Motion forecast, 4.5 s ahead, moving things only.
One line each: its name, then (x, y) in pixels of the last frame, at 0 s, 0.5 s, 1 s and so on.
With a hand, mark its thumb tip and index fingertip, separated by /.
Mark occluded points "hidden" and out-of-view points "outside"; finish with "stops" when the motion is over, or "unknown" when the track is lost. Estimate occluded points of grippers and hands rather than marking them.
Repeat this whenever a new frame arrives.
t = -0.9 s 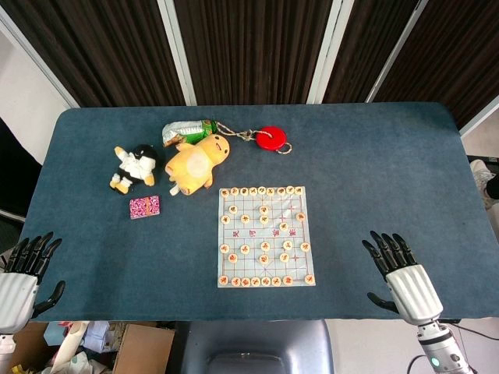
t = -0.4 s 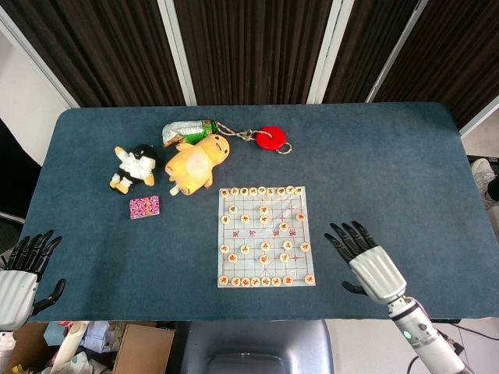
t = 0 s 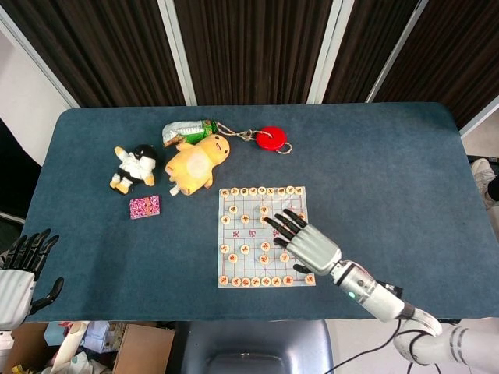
round xiangqi piece with red character: (264, 259) (264, 259) (264, 259) (264, 259) (263, 257) (264, 242) (266, 217) stops
left robot hand: (62, 278)/(58, 235) (60, 279)/(57, 236) (58, 278)/(55, 236) (58, 279)/(54, 236) (57, 278)/(53, 235) (56, 278)/(51, 235) (53, 276)/(49, 234) (51, 276)/(46, 233) stops
right robot hand: (294, 266)/(274, 241) (279, 267)/(260, 246) (270, 264)/(254, 248) (267, 264)/(252, 249) (265, 262)/(252, 246) (265, 248)/(254, 231) (268, 222)/(259, 204) stops

